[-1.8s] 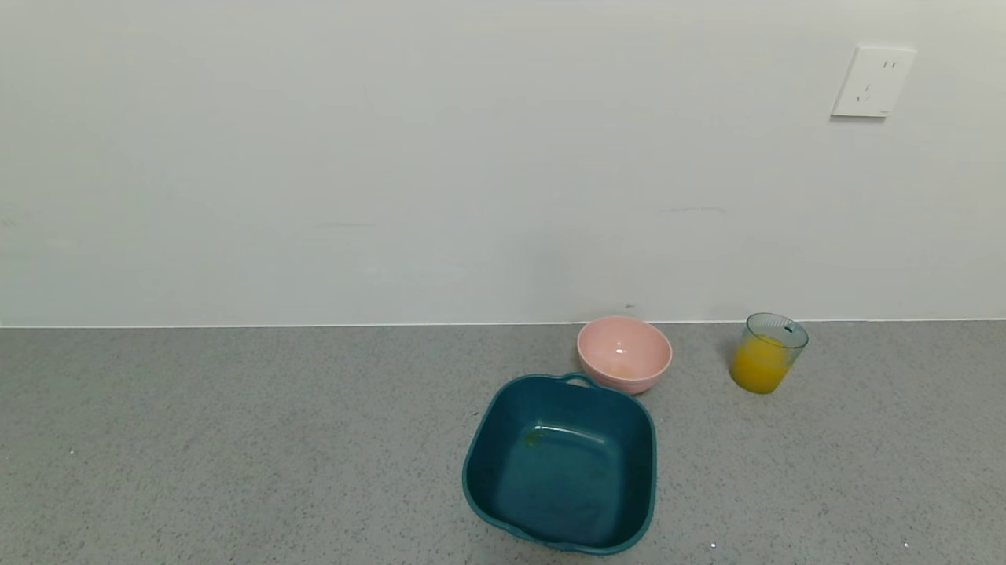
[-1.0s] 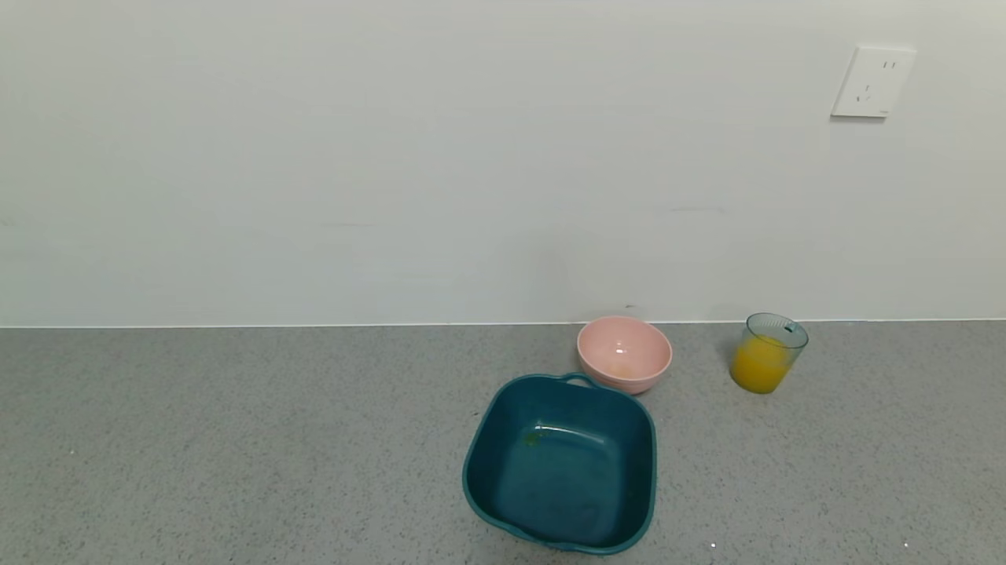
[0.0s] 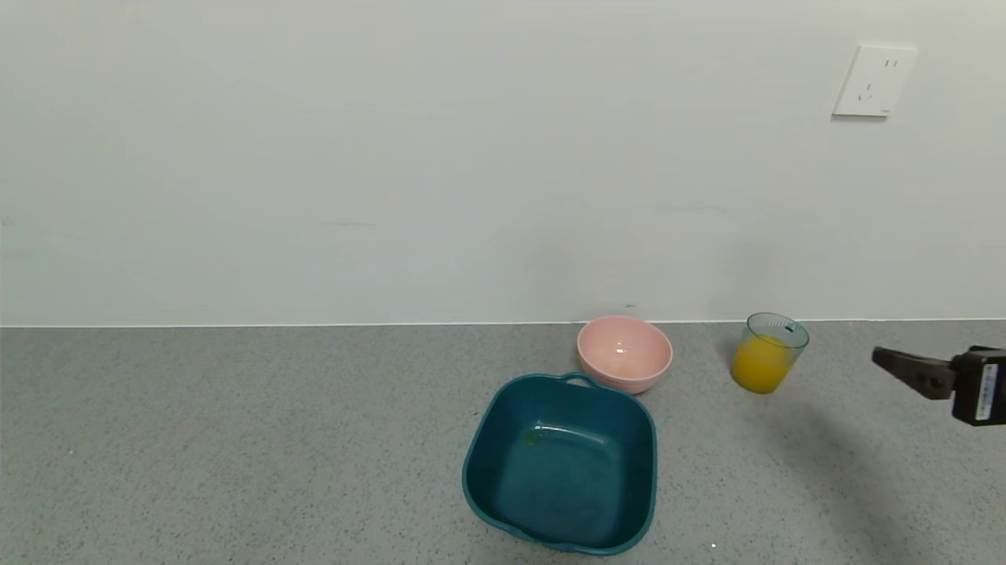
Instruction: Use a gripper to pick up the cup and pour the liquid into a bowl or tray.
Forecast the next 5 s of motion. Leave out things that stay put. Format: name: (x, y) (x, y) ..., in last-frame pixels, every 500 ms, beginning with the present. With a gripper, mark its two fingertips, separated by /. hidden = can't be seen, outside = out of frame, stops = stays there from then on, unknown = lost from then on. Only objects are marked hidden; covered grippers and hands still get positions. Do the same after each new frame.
robot's right gripper: (880, 357)/(975, 355) (790, 390)/(869, 391) (751, 400)/(820, 404) (741, 391)/(807, 397) (737, 372)/(801, 381) (731, 361)/(794, 371) (732, 354)/(794, 366) (733, 347)/(793, 360) (733, 344)/(793, 356) stops

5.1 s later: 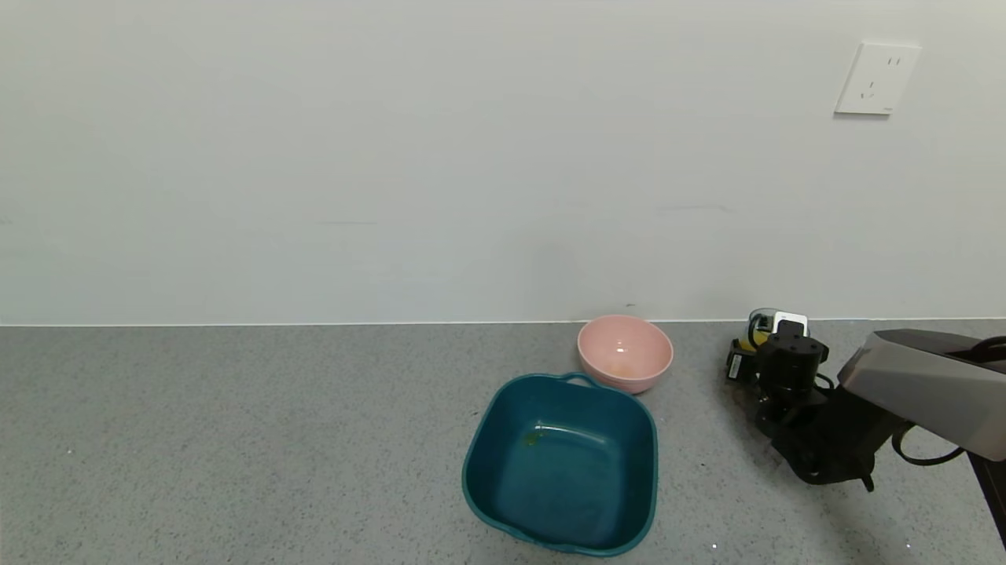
translucent blue cup: (767, 347) (767, 344) (759, 331) (750, 318) (740, 311) (726, 312) (715, 312) (707, 311) (704, 308) (698, 301) (692, 301)
robot's right gripper: (741, 343)/(789, 353) (741, 341)/(789, 350) (731, 330)/(781, 336) (722, 321)/(773, 322) (717, 316)/(767, 310) (706, 319)/(755, 307) (692, 329)/(738, 311) (688, 329)/(732, 308) (686, 327)/(729, 304) (681, 319)/(722, 295) (678, 321)/(717, 294)

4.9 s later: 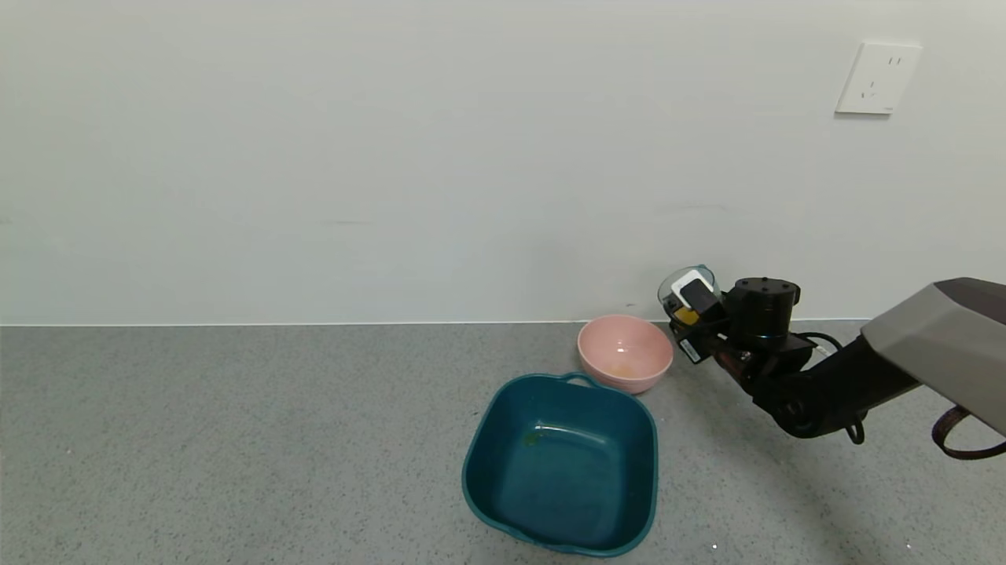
translucent blue cup: (693, 301) (690, 301) (688, 300) (686, 299) (685, 298) (683, 296) (677, 292) (671, 293) (667, 295) stops
robot's right gripper: (678, 321)/(718, 295) (677, 323)/(713, 293) (680, 325)/(710, 289) (687, 322)/(712, 284) (691, 323)/(712, 283) (688, 317)/(705, 276) (684, 310)/(696, 269) (683, 309)/(690, 267) (682, 309)/(685, 268) stops

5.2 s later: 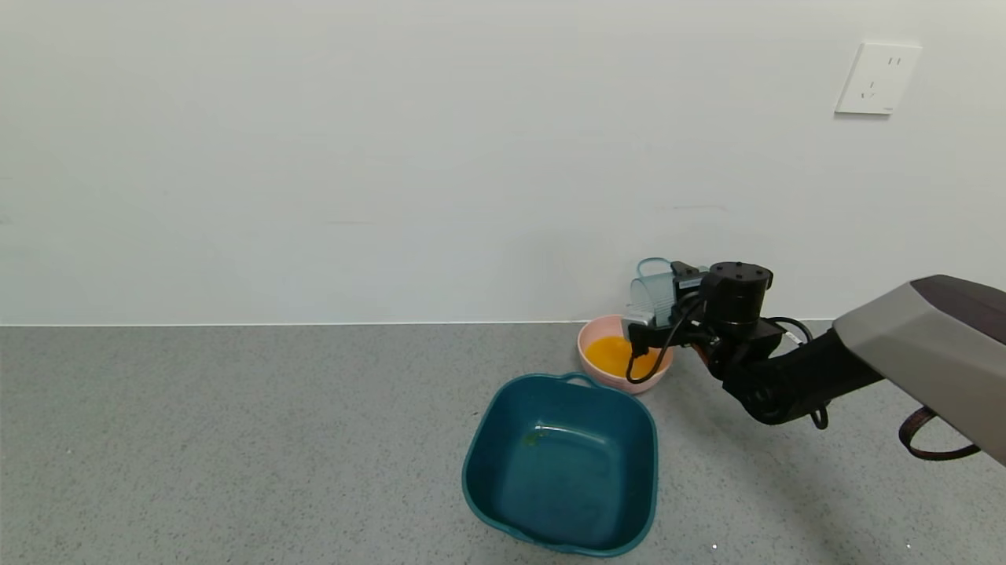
translucent blue cup: (663, 297) (662, 297) (660, 297) (660, 297) (660, 296) (670, 291) (705, 284) (747, 289) (753, 312) (753, 327) (768, 332)
robot's right gripper: (680, 307)/(677, 266) (680, 307)/(676, 266) (677, 307)/(673, 266) (677, 307)/(673, 266) (672, 310)/(672, 268) (667, 311)/(681, 268) (695, 309)/(733, 273) (723, 304)/(778, 289) (720, 320)/(775, 321) (722, 334)/(777, 336) (741, 336)/(794, 341)

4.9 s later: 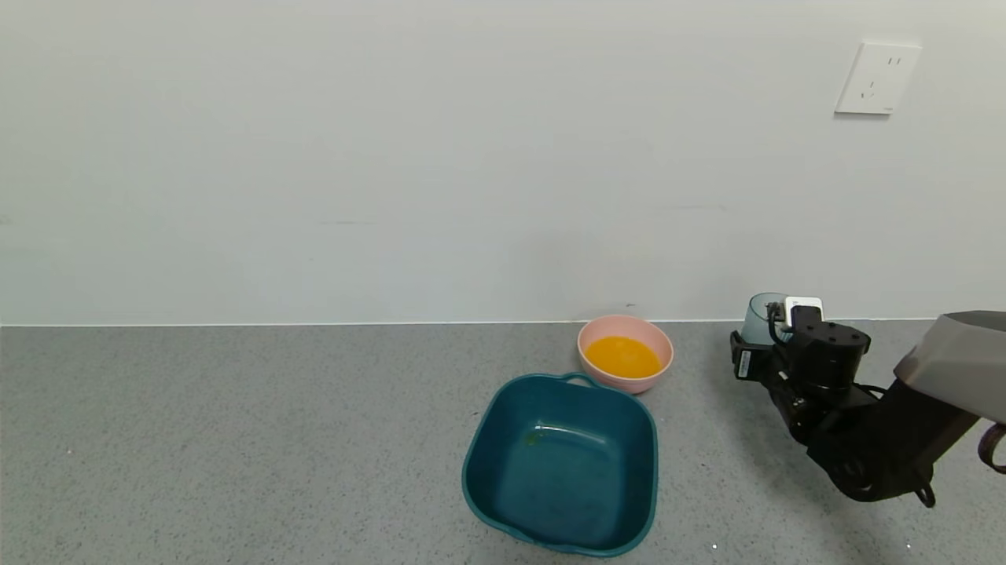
robot's right gripper: (740, 335)/(792, 339) (740, 339)/(789, 344) (736, 333)/(783, 338) (731, 333)/(777, 338) (732, 336)/(779, 341) (731, 334)/(785, 340) (736, 340)/(797, 345) (761, 343)/(833, 347) (839, 347)/(931, 359) (992, 409)/outside outside

